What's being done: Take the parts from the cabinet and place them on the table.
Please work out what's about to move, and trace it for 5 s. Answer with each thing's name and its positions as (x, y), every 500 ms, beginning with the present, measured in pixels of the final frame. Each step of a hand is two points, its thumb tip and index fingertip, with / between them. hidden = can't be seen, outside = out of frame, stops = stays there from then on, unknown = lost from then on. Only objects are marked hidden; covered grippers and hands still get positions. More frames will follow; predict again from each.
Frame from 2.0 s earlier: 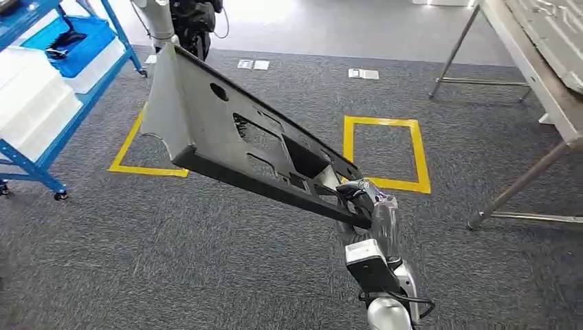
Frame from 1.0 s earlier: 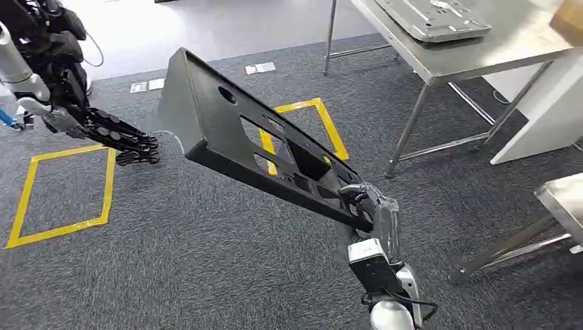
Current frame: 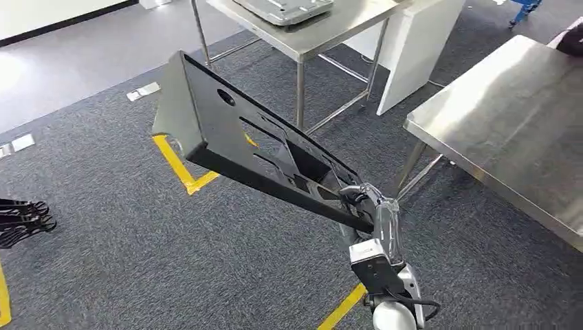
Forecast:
black plastic license plate bracket: (261, 142) (264, 147) (266, 143) (261, 145) (260, 142) (262, 140) (262, 141) (260, 142) (257, 144) (254, 146) (252, 151)

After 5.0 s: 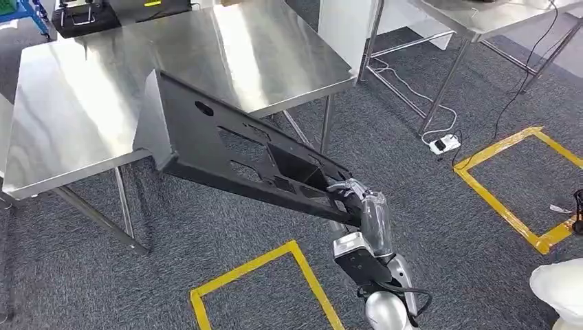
black plastic license plate bracket: (252, 151) (256, 148) (266, 142) (286, 134) (299, 129) (312, 123) (332, 113) (349, 110) (328, 108) (285, 102) (275, 109)
five-fingered robot hand: (332, 201)/(328, 189) (331, 194)/(327, 181) (330, 183)/(329, 169) (330, 165)/(334, 150) (337, 155)/(340, 141) (343, 146)/(346, 131) (356, 132)/(360, 118) (365, 125)/(372, 111) (343, 119)/(350, 104) (302, 111)/(308, 95) (291, 118)/(296, 101)

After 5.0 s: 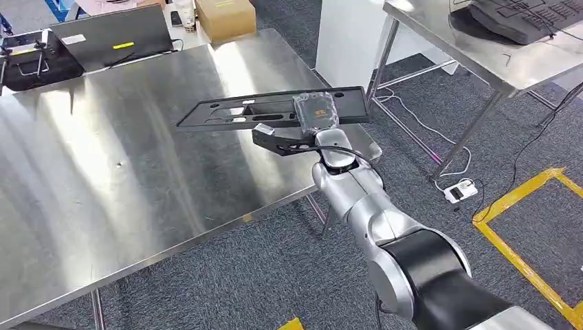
black plastic license plate bracket: (275, 109) (259, 119) (235, 130) (230, 135) (225, 140) (220, 144) (220, 146) (222, 148) (225, 154) (224, 166) (227, 174)
five-fingered robot hand: (291, 118)/(296, 101) (272, 125)/(277, 108) (250, 132)/(254, 115) (246, 137)/(250, 119) (242, 141)/(246, 124) (239, 145)/(242, 128) (238, 147)/(242, 129) (240, 150)/(244, 131) (240, 156)/(245, 127) (232, 162)/(240, 118) (228, 164)/(238, 118)

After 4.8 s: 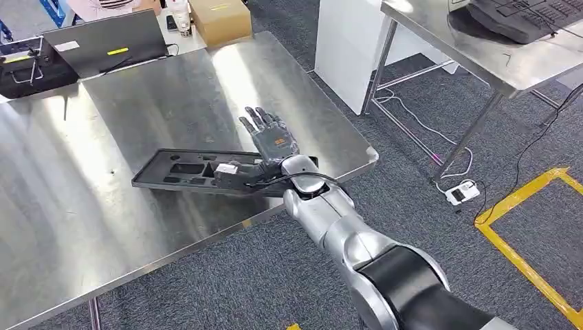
black plastic license plate bracket: (227, 174) (227, 174) (228, 175) (235, 177) (227, 176) (230, 168) (236, 158) (236, 148) (235, 135) (250, 126) (289, 121)
five-fingered robot hand: (229, 164)/(240, 118) (226, 165)/(236, 119) (233, 171)/(245, 122) (270, 203)/(291, 136) (299, 238)/(329, 157) (320, 276)/(358, 189) (332, 290)/(374, 200) (337, 287)/(382, 195) (334, 278)/(373, 183) (332, 274)/(364, 179) (330, 279)/(358, 190)

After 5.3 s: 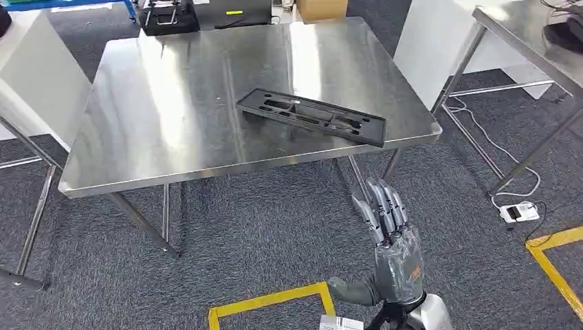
black plastic license plate bracket: (312, 118) (373, 125) (418, 139) (478, 165) (524, 191) (570, 217) hidden hidden hidden hidden hidden
five-fingered robot hand: (329, 282)/(353, 196) (318, 277)/(334, 207) (334, 284)/(369, 259) outside outside outside outside outside outside outside outside

